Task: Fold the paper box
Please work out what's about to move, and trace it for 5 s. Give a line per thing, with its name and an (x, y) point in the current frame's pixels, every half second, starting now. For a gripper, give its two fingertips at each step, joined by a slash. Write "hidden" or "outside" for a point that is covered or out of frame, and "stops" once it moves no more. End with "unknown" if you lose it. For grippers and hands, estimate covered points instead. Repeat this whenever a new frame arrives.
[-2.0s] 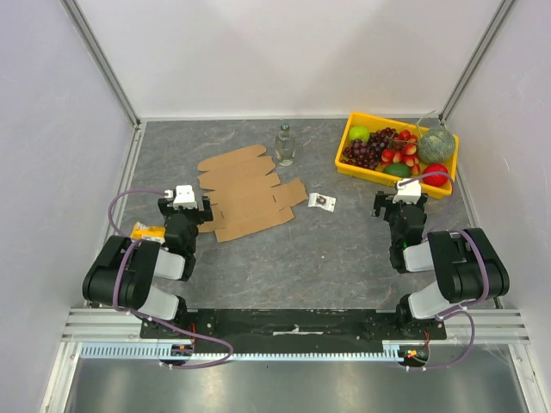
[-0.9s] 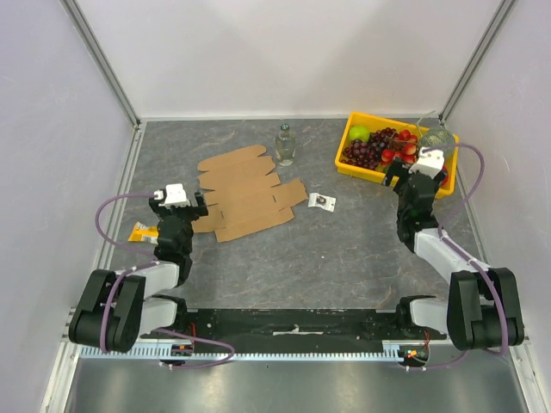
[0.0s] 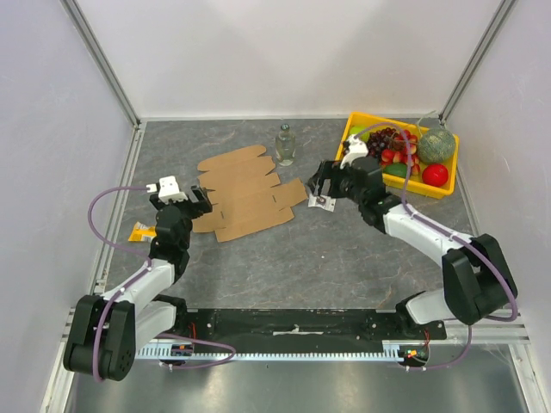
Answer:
brown cardboard box blank: (246, 194) (246, 194) (246, 194) (243, 194) (240, 193) (235, 192) (240, 195) (261, 208) (269, 232) stops
robot's left gripper: (177, 194)/(203, 188) (183, 194)/(208, 190) (185, 194)/(210, 191) (187, 194)/(211, 190) (188, 193)/(213, 190) (190, 193)/(214, 190) (197, 188)/(214, 188) (218, 165)/(232, 170) (268, 155)/(276, 171) (285, 168)/(289, 184) (295, 182)/(296, 191)
robot's right gripper: (309, 181)/(331, 180) (293, 206)/(310, 209) (292, 202)/(304, 206) (289, 198)/(296, 199) (283, 194)/(293, 196) (284, 190)/(286, 190) (287, 188)/(287, 188) (304, 187)/(304, 187) (305, 194)/(305, 194) stops

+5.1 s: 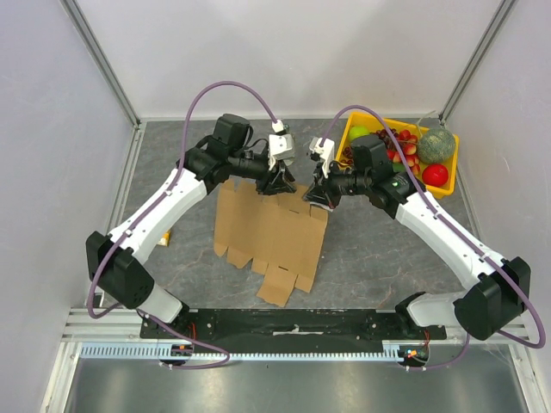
brown cardboard box blank: (271, 235) (273, 235) (272, 233) (260, 218) (263, 215) (274, 215) (286, 235) (292, 247) stops
robot's left gripper: (295, 182)/(296, 191) (296, 189)/(297, 196) (295, 191)/(295, 191) (267, 177)/(267, 177) (266, 177)/(266, 177) (261, 168)/(261, 168) (262, 195)/(262, 195) (256, 213)/(257, 213) (253, 222)/(259, 225) (250, 224)/(258, 228) (243, 223)/(252, 226)
robot's right gripper: (304, 197)/(304, 197) (304, 193)/(304, 193) (308, 196)/(321, 174) (305, 210)/(320, 190) (299, 204)/(304, 195) (302, 185)/(302, 185) (309, 194)/(309, 194) (301, 208)/(301, 208) stops

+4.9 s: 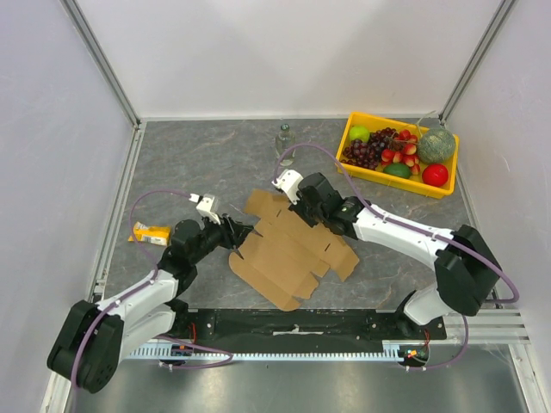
robot's left gripper: (242, 223)/(252, 226) (254, 217)/(263, 219) (253, 215)/(263, 216) (252, 216)/(252, 216) (255, 215)/(255, 215) (260, 220)/(260, 220) (261, 228)/(261, 228) (274, 239)/(274, 239) (277, 237)/(277, 237) (265, 200)/(265, 200) (268, 192)/(268, 192)

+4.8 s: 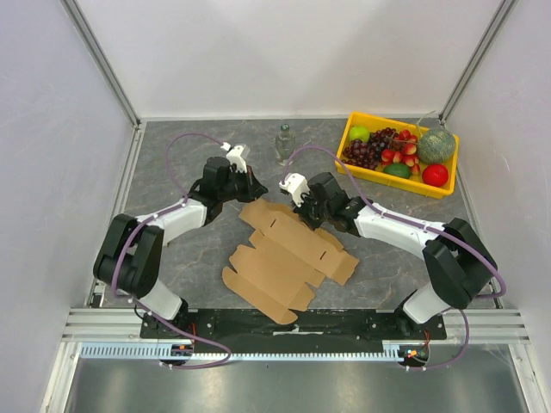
robot's left gripper: (267, 190)/(267, 190) (273, 204)/(273, 204) (283, 214)/(283, 214) (285, 213)/(285, 213) (221, 187)/(236, 185) (199, 191)/(211, 185) (235, 195)/(239, 194) (252, 214)/(255, 214) (253, 218)/(256, 220) (258, 233)/(262, 235) (259, 231)/(264, 234)

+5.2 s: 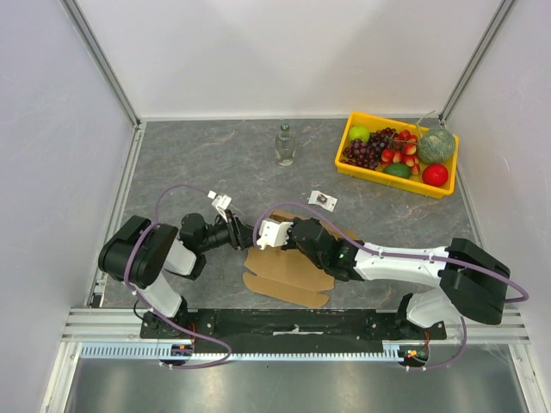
brown cardboard box blank: (292, 257) (293, 261) (290, 266) (290, 267) (288, 269) (286, 270) (288, 266) (292, 263) stops
robot's left gripper: (262, 231)/(267, 234) (266, 233)/(272, 238) (268, 221)/(277, 231) (266, 226)/(276, 235) (263, 230)/(274, 238) (258, 228)/(270, 237) (257, 229)/(269, 237) (256, 233)/(266, 239) stops
robot's right gripper: (294, 218)/(294, 218) (293, 220)/(293, 220) (292, 223)/(292, 223) (291, 224)/(291, 224) (285, 229)/(285, 229) (286, 232)/(286, 231) (283, 236)/(283, 236) (283, 236)/(288, 225) (302, 188)/(317, 168) (302, 214)/(311, 198) (302, 221)/(310, 207)

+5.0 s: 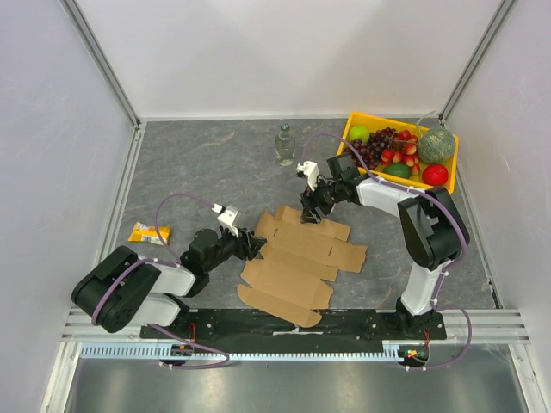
brown cardboard box blank: (294, 263) (294, 263) (294, 263) (293, 264) (290, 252) (292, 259) (292, 258) (292, 257) (289, 261) stops
robot's left gripper: (255, 233)/(266, 239) (255, 233)/(266, 239) (255, 233)/(266, 239) (254, 229)/(265, 235) (239, 211)/(251, 216) (211, 199)/(224, 198) (236, 200)/(247, 201) (244, 217)/(253, 221) (249, 221)/(256, 225) (250, 222)/(257, 227) (258, 240)/(263, 243)
robot's right gripper: (302, 220)/(310, 207) (303, 221)/(307, 213) (302, 223)/(304, 221) (300, 224)/(300, 224) (296, 210)/(296, 210) (297, 214)/(297, 214) (296, 217)/(296, 217) (297, 217)/(297, 217) (294, 222)/(294, 222) (292, 225)/(292, 225) (294, 221)/(294, 221)

